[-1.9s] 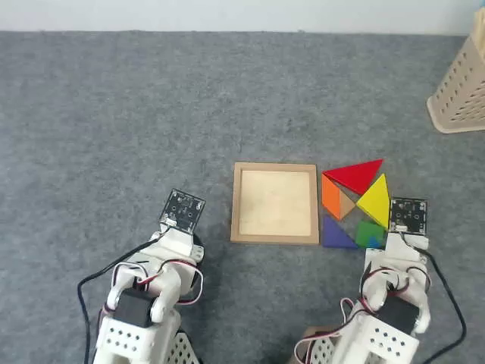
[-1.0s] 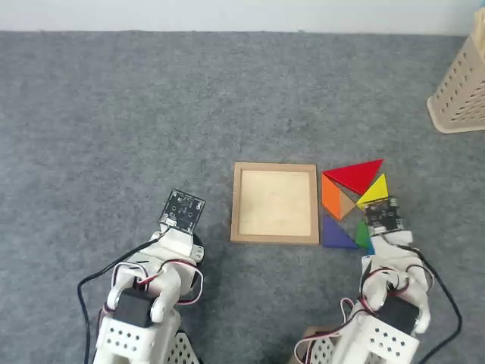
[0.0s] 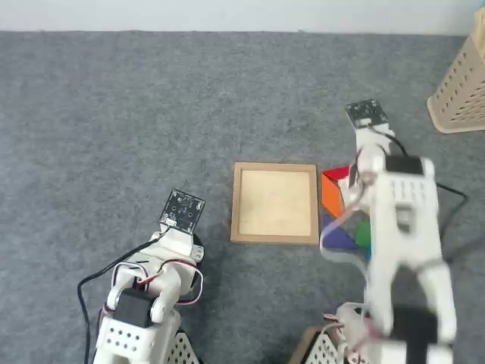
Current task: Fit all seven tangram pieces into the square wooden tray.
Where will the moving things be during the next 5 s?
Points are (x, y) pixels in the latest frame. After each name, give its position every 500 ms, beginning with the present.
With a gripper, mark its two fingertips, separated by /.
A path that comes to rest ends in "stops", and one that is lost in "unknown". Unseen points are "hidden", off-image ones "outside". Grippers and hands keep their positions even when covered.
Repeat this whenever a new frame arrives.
yellow large triangle: (377, 202) (377, 204) (377, 206) (386, 203) (389, 196) (355, 183) (321, 169) (282, 177) (277, 181) stops
right gripper: (364, 182)/(375, 179) (361, 191)/(382, 187) (359, 200)/(389, 196) (376, 199)/(395, 197) (383, 191)/(393, 190) (351, 181)/(360, 178) (318, 172)/(326, 166) (284, 183)/(288, 175) (279, 186)/(282, 177) (281, 185)/(283, 177) (289, 183)/(293, 175)

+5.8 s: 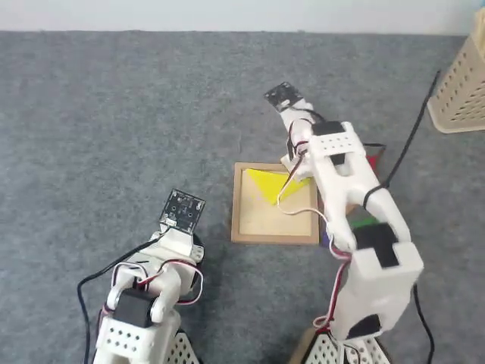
red large triangle: (356, 175) (356, 175) (356, 175) (356, 175) (355, 175) (353, 177) (352, 179) (351, 179) (357, 174) (365, 172) (370, 171)
right gripper: (302, 178)/(310, 172) (314, 170)/(323, 166) (326, 162)/(336, 159) (336, 158)/(350, 161) (343, 160)/(366, 176) (347, 163)/(372, 182) (356, 164)/(380, 182) (356, 163)/(381, 181) (349, 164)/(380, 182) (358, 160)/(389, 180) (363, 159)/(391, 181)

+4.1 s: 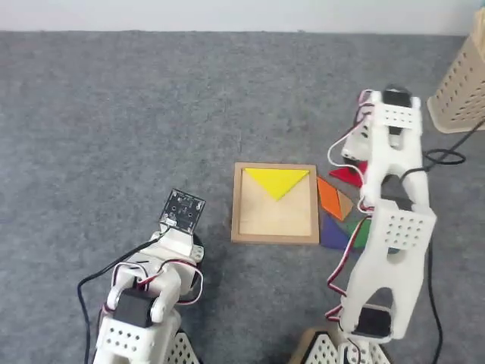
red large triangle: (361, 172) (366, 172) (370, 171) (371, 167) (371, 166) (353, 172) (307, 181) (260, 191) (247, 194) (258, 192) (260, 190)
right gripper: (354, 163)/(386, 181) (359, 160)/(389, 180) (364, 159)/(392, 181) (364, 158)/(391, 182) (365, 160)/(383, 176) (348, 167)/(359, 173) (302, 177)/(312, 180) (256, 188)/(265, 187) (243, 192)/(252, 190) (252, 190)/(264, 189) (259, 190)/(272, 189)

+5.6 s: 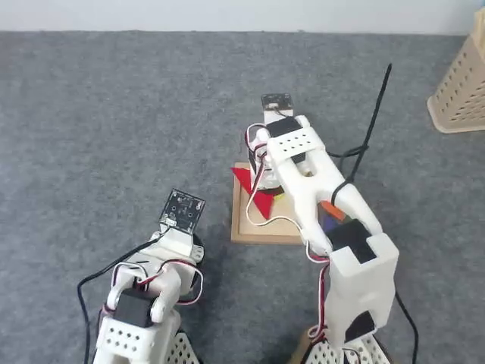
red large triangle: (257, 187) (256, 187) (256, 187) (259, 193) (260, 194) (260, 194) (256, 199) (255, 202) stops
right gripper: (265, 191)/(280, 190) (261, 180)/(275, 179) (267, 172)/(277, 168) (275, 175)/(283, 172) (280, 169)/(289, 166) (280, 184)/(288, 181) (273, 195)/(281, 191) (274, 204)/(282, 200) (272, 206)/(280, 202) (270, 204)/(279, 201) (278, 200)/(287, 197)

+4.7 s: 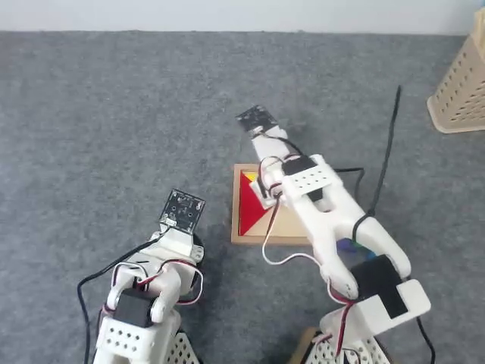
orange parallelogram: (330, 199) (330, 199) (330, 199) (330, 199) (334, 198) (343, 193) (347, 189) (348, 188) (356, 189) (331, 192) (339, 190)
tan small triangle: hidden hidden (346, 205) hidden hidden (362, 201) hidden hidden hidden (368, 200) (368, 200)
right gripper: (270, 204)/(278, 200) (284, 197)/(293, 194) (280, 187)/(289, 184) (304, 194)/(316, 190) (324, 197)/(340, 194) (336, 193)/(354, 191) (338, 190)/(358, 188) (334, 188)/(357, 186) (346, 189)/(362, 188) (324, 192)/(338, 190) (330, 190)/(348, 188)

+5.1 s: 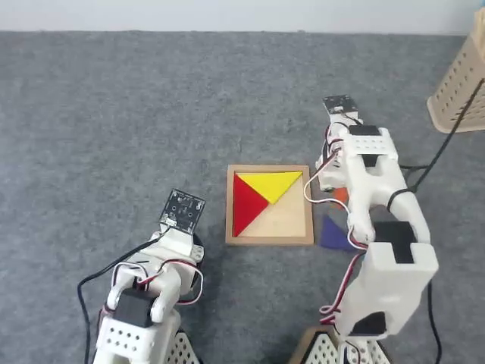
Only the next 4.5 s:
orange parallelogram: (343, 190) (339, 190) (336, 191) (318, 193) (294, 202) (296, 203) (296, 204) (296, 204) (296, 204) (295, 199)
right gripper: (333, 190)/(352, 187) (330, 189)/(348, 187) (328, 189)/(345, 187) (309, 190)/(327, 188) (284, 199)/(303, 197) (284, 200)/(305, 198) (287, 197)/(305, 195) (296, 194)/(307, 193) stops

